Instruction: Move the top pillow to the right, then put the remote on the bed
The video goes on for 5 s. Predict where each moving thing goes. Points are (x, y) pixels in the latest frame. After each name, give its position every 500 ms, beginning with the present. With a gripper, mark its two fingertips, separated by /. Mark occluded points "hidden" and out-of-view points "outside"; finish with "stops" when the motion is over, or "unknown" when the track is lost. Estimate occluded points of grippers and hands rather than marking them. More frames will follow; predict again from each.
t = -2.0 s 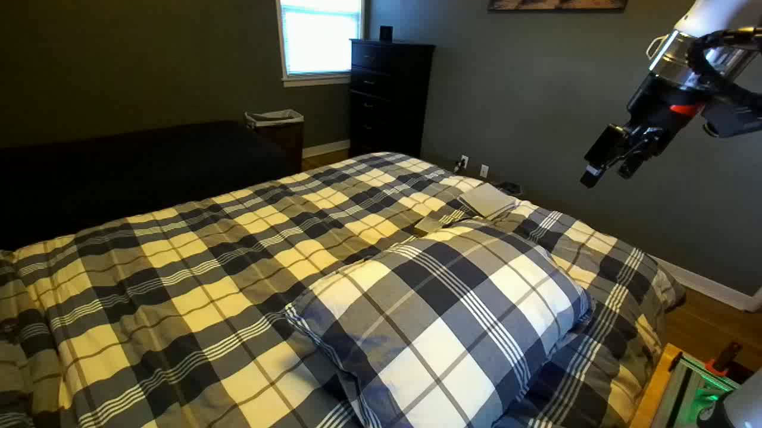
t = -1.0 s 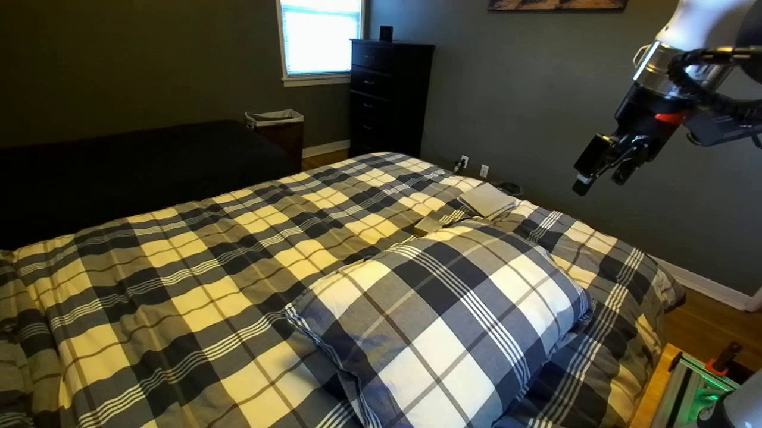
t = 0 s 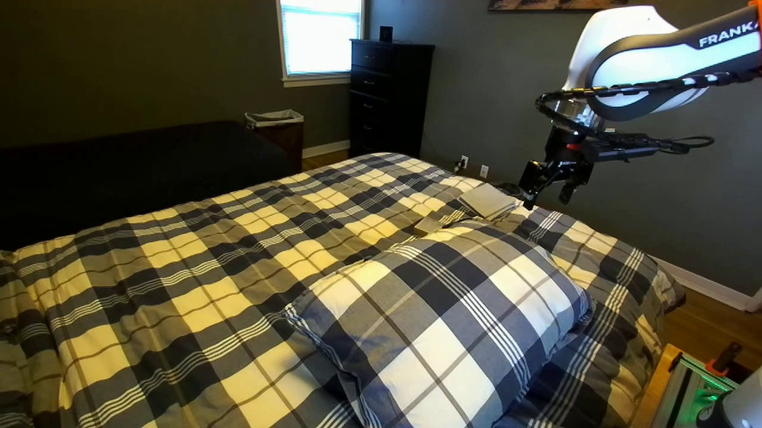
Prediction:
gripper: (562, 202)/(529, 208) (547, 208)/(514, 210) (508, 214)/(475, 213) (480, 224)/(447, 224) (469, 239)/(438, 242) (463, 232)/(433, 234) (464, 237)/(433, 239) (464, 259)/(436, 265) (458, 261)/(444, 265) (453, 254)/(453, 254) (464, 236)/(464, 236)

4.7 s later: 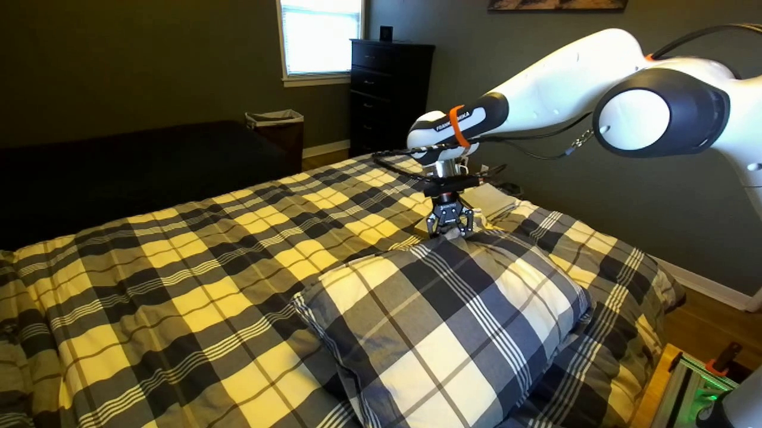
plaid pillow: (445, 322) (450, 312) (458, 299) (466, 285) (475, 271) (491, 257) (507, 242) (524, 228) (542, 217) (555, 209) (555, 210)
gripper: (457, 247)/(457, 247) (472, 226)/(472, 226) (488, 207)/(488, 207) (508, 180)/(508, 180) (520, 172)/(520, 172) (522, 175)/(522, 175) (551, 162)/(551, 162) (574, 142)/(574, 142) (596, 133)/(596, 133) (606, 130)/(606, 130) (603, 134)/(603, 134)

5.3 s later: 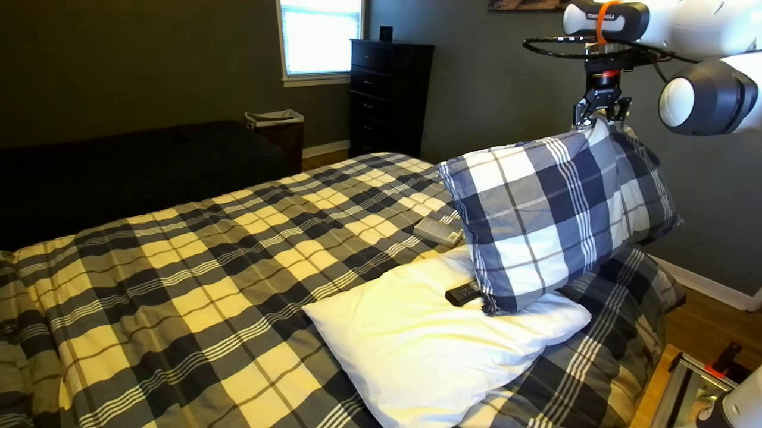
plaid pillow: (555, 210) (554, 209) (553, 208) (566, 201) (572, 200) (568, 205) (561, 211) (553, 217) (547, 222) stops
gripper: (602, 135)/(602, 135) (600, 145)/(600, 145) (602, 136)/(602, 136) (617, 128)/(617, 128) (628, 125)/(628, 125) (612, 136)/(612, 136) (604, 135)/(594, 140) (601, 132)/(575, 141) (601, 133)/(572, 139) (600, 139)/(569, 142) (572, 149)/(545, 150)

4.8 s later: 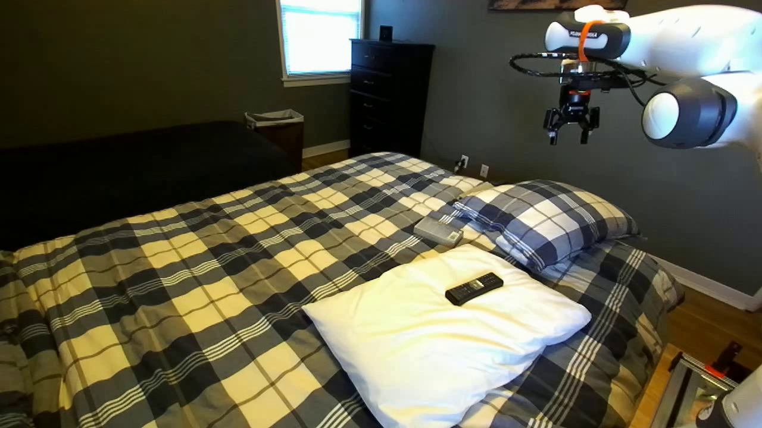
gripper: (584, 144)/(556, 146) (562, 162)/(538, 162) (567, 182)/(543, 183) (578, 192)/(554, 194) (581, 192)/(557, 195) (574, 209)/(545, 212) (553, 239)/(520, 238) (539, 265)/(506, 259) (522, 276)/(489, 267) (510, 283)/(479, 272) (498, 286)/(467, 276)

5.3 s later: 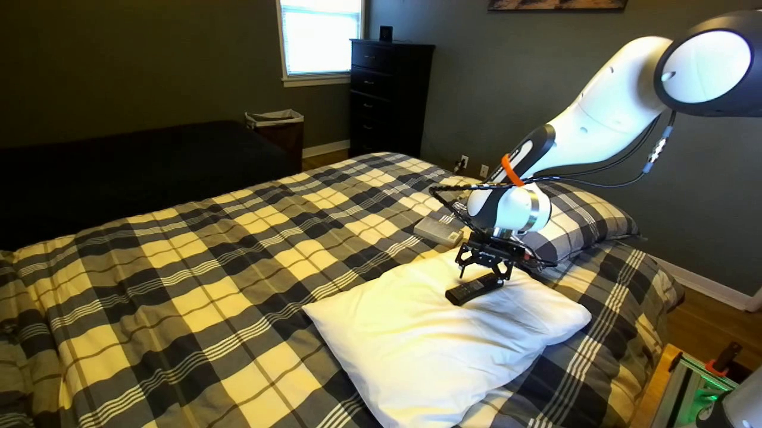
black remote control: (474, 289) (472, 289) (477, 282) (483, 275) (508, 264) (537, 260) (563, 261) (580, 266) (587, 277) (586, 281) (591, 292)
gripper: (492, 288)/(462, 278) (485, 294)/(461, 286) (481, 289)/(465, 283) (489, 281)/(473, 275) (518, 268)/(501, 262) (549, 266)/(531, 260) (576, 263)/(557, 257) (588, 269)/(569, 265) (597, 279)/(579, 276) (596, 281)/(577, 278) (599, 274)/(567, 268)

